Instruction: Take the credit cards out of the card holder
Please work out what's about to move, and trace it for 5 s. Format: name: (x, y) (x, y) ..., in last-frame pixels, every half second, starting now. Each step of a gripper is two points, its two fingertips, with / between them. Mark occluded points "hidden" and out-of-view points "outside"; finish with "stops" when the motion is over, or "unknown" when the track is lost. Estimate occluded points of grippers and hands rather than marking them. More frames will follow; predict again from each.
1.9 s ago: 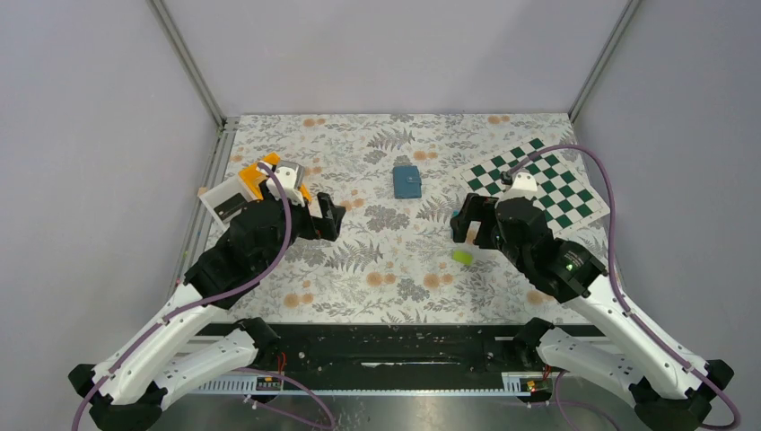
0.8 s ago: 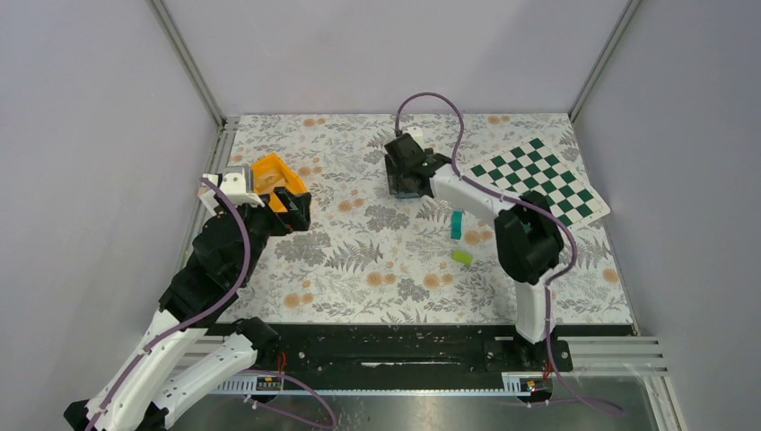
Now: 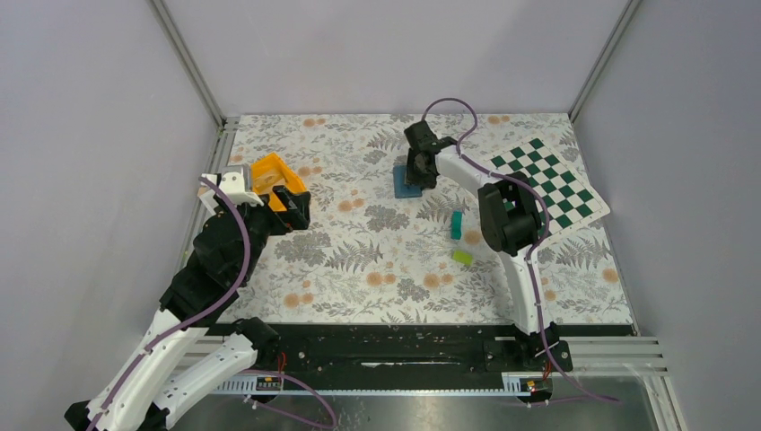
blue card holder: (407, 182) (407, 186) (406, 200) (405, 210) (405, 210) (405, 210) (383, 238) (378, 266) stops
robot's left gripper: (271, 195)/(308, 192) (274, 195)/(311, 192) (311, 224)/(340, 221) (328, 247)/(355, 244) (320, 250)/(347, 248) (321, 257)/(348, 255) (328, 264)/(352, 260) (330, 269)/(353, 261) (323, 267)/(340, 253) (321, 269)/(338, 256) (322, 274)/(339, 261)
robot's right gripper: (409, 185)/(422, 186) (418, 194)/(418, 194) (420, 235)/(420, 235) (414, 248)/(428, 248) (403, 193)/(429, 196) (402, 196)/(421, 196) (384, 224)/(395, 221) (379, 260)/(390, 254) (378, 265)/(389, 263) stops

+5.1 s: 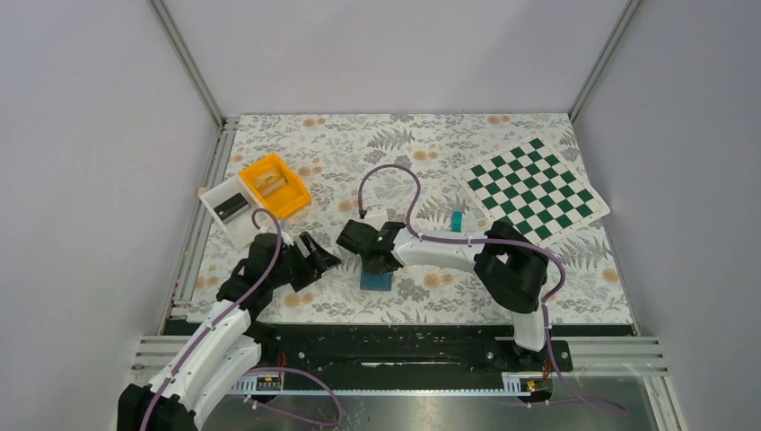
blue card holder: (377, 271) (377, 271) (377, 271) (372, 271) (371, 269) (374, 265) (377, 260) (379, 256) (384, 257) (384, 254) (376, 266)
robot's left gripper: (322, 274)/(339, 261) (326, 277)/(343, 264) (332, 279)/(348, 268) (342, 286)/(365, 278) (349, 280)/(377, 277) (342, 277)/(369, 275) (334, 267)/(360, 264) (330, 262)/(351, 258) (341, 263)/(360, 260) (360, 259)/(361, 258) (357, 278)/(357, 278)
robot's right gripper: (373, 267)/(386, 265) (380, 266)/(381, 266) (382, 267)/(382, 267) (387, 265)/(387, 265) (385, 262)/(385, 262) (387, 262)/(387, 262) (393, 263)/(393, 263) (403, 264)/(403, 264) (407, 265)/(407, 265) (409, 264)/(409, 264) (400, 263)/(406, 262)

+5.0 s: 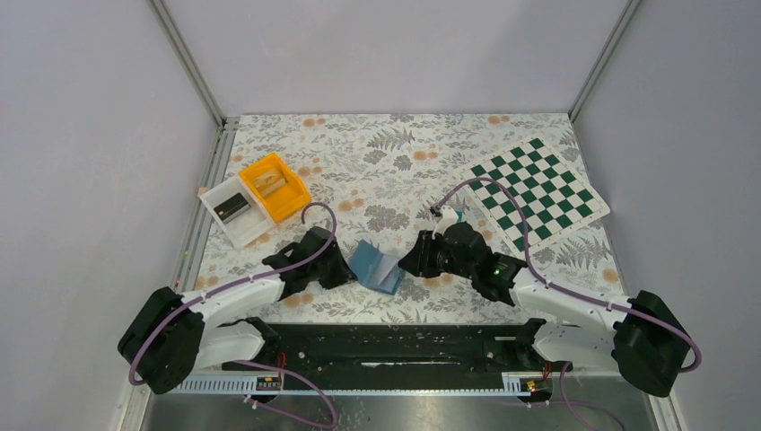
robot's left gripper: (356, 279)/(356, 279) (352, 276)/(352, 276) (345, 277)/(351, 274) (367, 254)/(378, 252) (377, 267)/(384, 267) (359, 271)/(365, 271) (363, 272)/(370, 271) (368, 272)/(373, 271) (373, 280)/(379, 279) (360, 270)/(369, 268) (350, 274)/(356, 272)
robot's right gripper: (399, 263)/(404, 262) (374, 265)/(378, 264) (384, 270)/(387, 270) (392, 274)/(395, 273) (401, 275)/(403, 275) (397, 272)/(404, 273) (389, 270)/(401, 272) (390, 273)/(399, 275) (393, 270)/(404, 272) (392, 267)/(403, 268) (384, 266)/(396, 267)

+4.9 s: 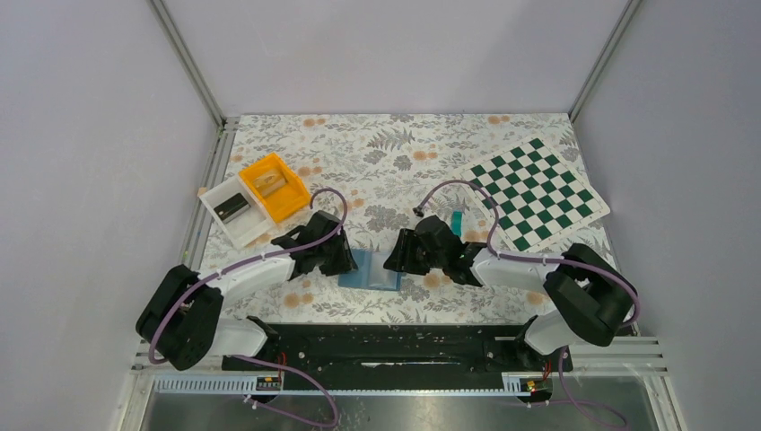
robot's right gripper: (384, 265)/(397, 266) (380, 267)/(390, 269) (376, 265)/(384, 266) (370, 264)/(380, 266) (373, 265)/(381, 267) (387, 269)/(394, 269) (387, 264)/(395, 265) (369, 257)/(376, 257) (366, 265)/(375, 266) stops

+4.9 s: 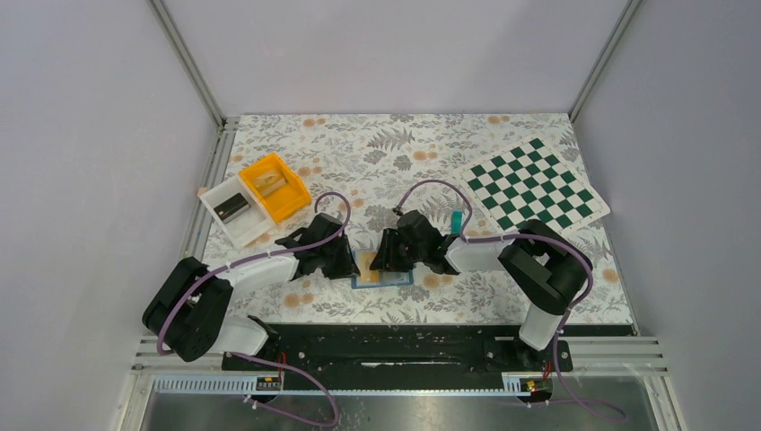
orange credit card: (369, 267) (370, 267) (370, 266) (370, 265) (370, 265) (372, 265) (374, 267) (376, 268) (378, 268) (382, 267) (390, 263)
robot's right gripper: (371, 266)/(380, 267) (370, 266)/(378, 266) (372, 265)/(376, 266) (372, 264)/(375, 264) (374, 266)/(375, 266) (371, 269)/(372, 270) (375, 272)/(375, 272) (378, 273)/(379, 273) (382, 272)/(384, 272) (385, 270)/(385, 270) (396, 266)/(396, 266)

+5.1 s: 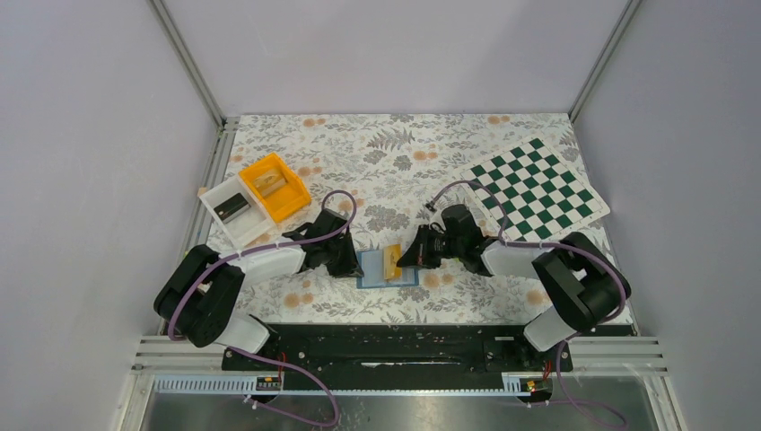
orange credit card: (392, 262) (403, 250) (403, 236) (400, 232) (398, 246) (397, 256) (398, 260) (394, 251) (393, 233) (385, 220) (361, 206)
robot's left gripper: (363, 275)/(363, 275) (358, 267)/(370, 264) (379, 243)/(392, 241) (392, 248)/(394, 247) (391, 253)/(391, 253) (387, 269)/(387, 269) (387, 272)/(387, 272) (377, 256)/(387, 255) (376, 241)/(383, 238) (381, 230)/(381, 230) (330, 189)/(330, 189)
robot's right gripper: (398, 264)/(398, 264) (409, 254)/(409, 254) (408, 241)/(408, 241) (404, 239)/(404, 239) (404, 236)/(412, 235) (406, 242)/(413, 239) (404, 246)/(405, 245) (402, 239)/(402, 239) (405, 219)/(405, 219) (406, 217)/(406, 217) (408, 220)/(412, 229)

